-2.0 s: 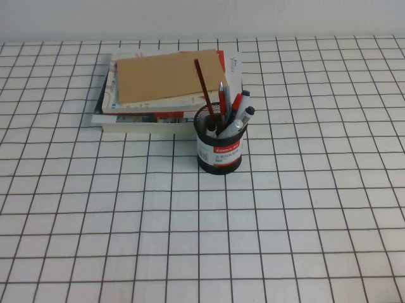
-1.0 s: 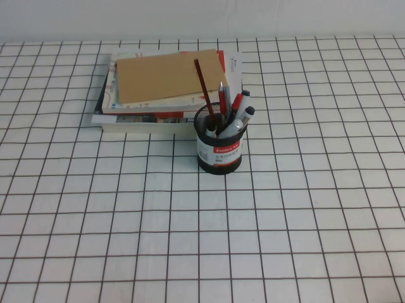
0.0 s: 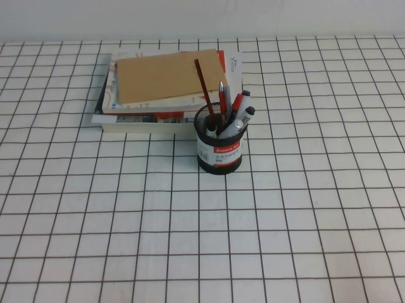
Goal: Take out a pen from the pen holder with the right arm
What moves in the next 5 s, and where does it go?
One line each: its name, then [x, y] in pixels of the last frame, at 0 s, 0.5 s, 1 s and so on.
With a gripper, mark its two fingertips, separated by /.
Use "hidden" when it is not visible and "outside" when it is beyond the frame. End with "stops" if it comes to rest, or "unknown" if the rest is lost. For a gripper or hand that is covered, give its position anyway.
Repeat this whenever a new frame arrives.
red pencil with eraser: [209, 109] [209, 109] [209, 109] [209, 109] [209, 109] [209, 109] [211, 109] [214, 106] [213, 90] [215, 60] [194, 125]
black robot gripper: outside outside [333, 177]/[327, 157] [281, 142]/[277, 123] [228, 107]/[226, 89] [187, 82]/[187, 64] [186, 91]/[190, 74] [183, 86]/[193, 67] [181, 68]/[192, 50] [183, 14]/[192, 8] [162, 60]/[157, 42]

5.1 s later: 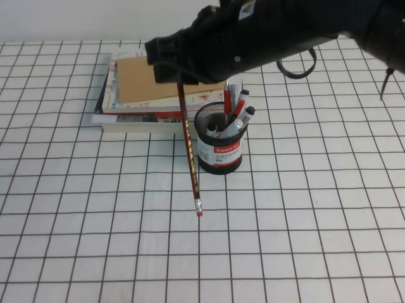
red pencil with eraser: [189, 143] [148, 213] [163, 216] [171, 224] [158, 228] [144, 230] stops
black robot gripper: [156, 74]/[149, 52] [128, 155]/[104, 137] [151, 163]/[125, 148] [159, 173]/[131, 159] [153, 162]/[126, 146] [169, 155]/[146, 137] [288, 187]/[276, 161] [373, 226]/[367, 187] [394, 254]/[386, 204] outside outside

